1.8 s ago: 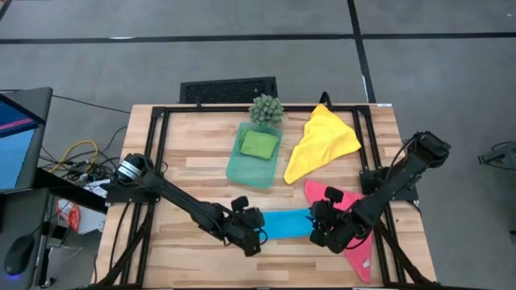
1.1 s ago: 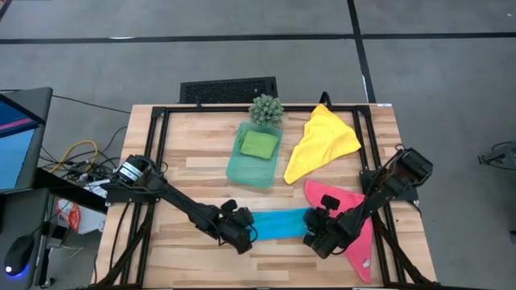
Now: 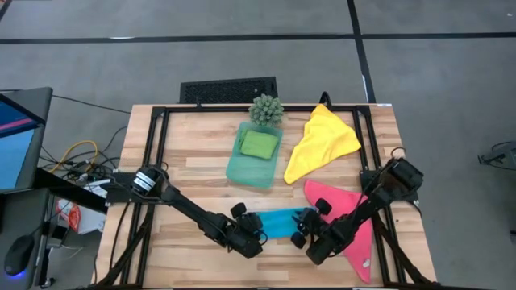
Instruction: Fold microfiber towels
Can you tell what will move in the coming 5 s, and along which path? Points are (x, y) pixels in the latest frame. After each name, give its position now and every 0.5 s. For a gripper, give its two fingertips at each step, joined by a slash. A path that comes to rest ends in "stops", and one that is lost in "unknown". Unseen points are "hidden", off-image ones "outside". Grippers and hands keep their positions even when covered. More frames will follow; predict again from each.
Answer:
robot's left gripper: (258, 222)/(261, 231) (253, 229)/(257, 238) (248, 233)/(248, 233) (249, 225)/(250, 227) (244, 239)/(245, 244) (235, 229)/(238, 240) (239, 214)/(246, 223) (241, 226)/(243, 229) (242, 228)/(243, 230) (241, 228)/(244, 233) (241, 229)/(245, 234)
robot's right gripper: (293, 216)/(296, 211) (294, 224)/(298, 219) (295, 227)/(298, 222) (291, 225)/(294, 220) (291, 222)/(295, 217) (295, 222)/(298, 217) (294, 222)/(298, 217) (295, 222)/(298, 218) (304, 222)/(312, 218) (304, 227)/(314, 223) (303, 227)/(308, 225)

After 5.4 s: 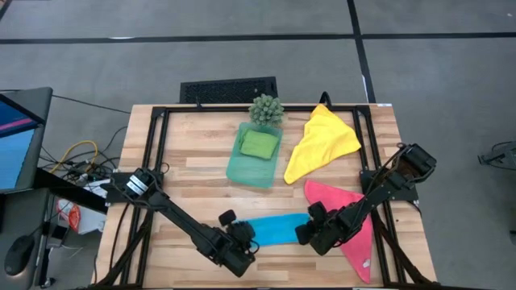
blue towel: (272, 230) (272, 230) (272, 230) (271, 230) (267, 231) (264, 230) (264, 230) (264, 230) stops
robot's left gripper: (248, 229)/(251, 235) (275, 225)/(276, 227) (270, 220)/(270, 220) (268, 220)/(268, 220) (271, 222)/(271, 222) (261, 226)/(261, 226) (257, 235)/(257, 235) (267, 233)/(267, 233) (268, 231)/(268, 231) (248, 233)/(248, 233) (241, 237)/(241, 237)
robot's right gripper: (305, 226)/(306, 225) (306, 226)/(307, 226) (306, 226)/(307, 226) (305, 226)/(306, 226) (290, 231)/(291, 231) (284, 228)/(285, 228) (285, 229)/(285, 228) (275, 232)/(275, 231) (273, 231)/(274, 230) (271, 230)/(272, 229) (263, 232)/(263, 231)

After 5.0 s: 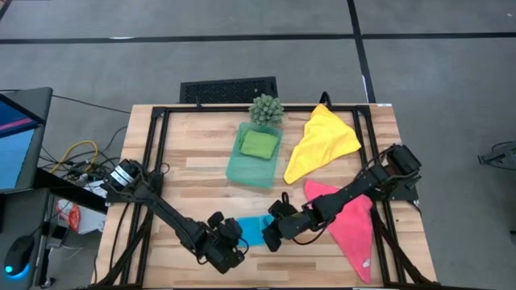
robot's left gripper: (241, 237)/(241, 237) (236, 236)/(236, 236) (241, 236)/(241, 236) (243, 236)/(243, 236) (245, 234)/(245, 234) (245, 234)/(245, 234) (245, 233)/(245, 233) (250, 236)/(250, 236) (248, 235)/(248, 235) (260, 230)/(260, 230) (247, 233)/(247, 233)
robot's right gripper: (263, 232)/(263, 231) (259, 234)/(260, 233) (256, 234)/(257, 233) (254, 231)/(257, 228) (251, 233)/(256, 225) (273, 233)/(277, 225) (263, 234)/(267, 227) (261, 228)/(264, 223) (260, 233)/(263, 228) stops

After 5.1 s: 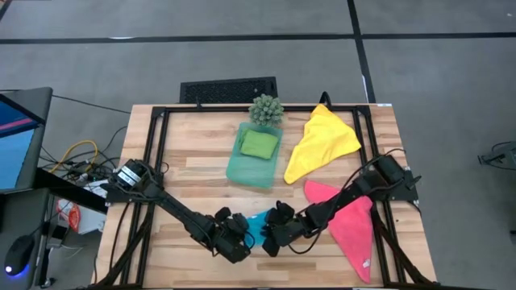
blue towel: (262, 228) (263, 227) (264, 226) (264, 227) (264, 228) (264, 230) (264, 233) (259, 213) (252, 178) (250, 165) (252, 168)
robot's left gripper: (246, 232)/(246, 232) (248, 234)/(248, 234) (259, 236)/(259, 236) (252, 238)/(252, 238) (252, 237)/(252, 237) (251, 237)/(251, 237) (247, 238)/(247, 238) (230, 226)/(230, 226) (222, 213)/(222, 213) (221, 209)/(221, 209) (221, 208)/(221, 208)
robot's right gripper: (261, 233)/(263, 227) (273, 225)/(279, 216) (276, 226)/(283, 218) (276, 227)/(284, 220) (273, 228)/(281, 220) (273, 231)/(273, 231) (276, 235)/(277, 234) (267, 216)/(268, 216) (255, 169)/(256, 169) (259, 171)/(260, 171) (257, 172)/(266, 170)

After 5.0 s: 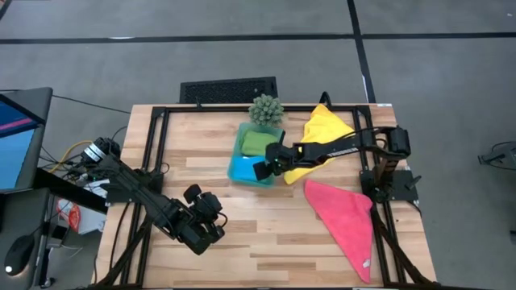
yellow towel: (321, 144) (321, 144) (321, 144) (321, 144) (321, 144) (322, 144) (319, 147) (311, 157) (310, 163) (309, 165) (307, 168)
robot's left gripper: (221, 208)/(221, 208) (222, 206)/(222, 206) (224, 200)/(224, 200) (224, 186)/(226, 189) (222, 182)/(226, 189) (222, 180)/(225, 187) (231, 178)/(235, 185) (260, 192)/(264, 199) (276, 192)/(282, 200) (279, 196)/(285, 203) (290, 202)/(297, 208)
robot's right gripper: (257, 172)/(266, 170) (261, 163)/(272, 157) (279, 163)/(287, 157) (292, 177)/(295, 166) (289, 188)/(291, 176) (296, 182)/(297, 180) (301, 179)/(302, 179) (296, 176)/(296, 176) (289, 171)/(289, 171) (284, 172)/(284, 172) (281, 175)/(281, 175)

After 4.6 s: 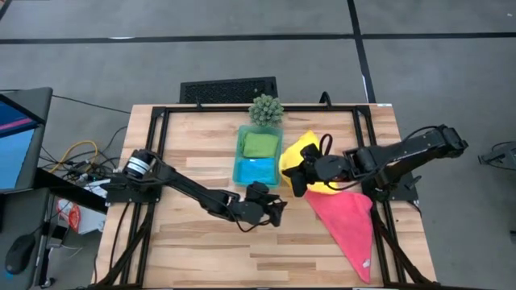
yellow towel: (309, 165) (306, 169) (301, 175) (297, 178) (295, 181) (295, 183) stops
robot's left gripper: (280, 197)/(287, 203) (291, 203)/(298, 209) (291, 195)/(299, 200) (286, 195)/(294, 199) (281, 198)/(286, 201) (283, 211)/(283, 211) (282, 218)/(282, 218) (278, 223)/(284, 229) (269, 214)/(276, 222) (272, 204)/(279, 212) (275, 204)/(282, 212)
robot's right gripper: (283, 172)/(283, 172) (282, 176)/(282, 175) (280, 177)/(280, 176) (280, 179)/(280, 179) stops

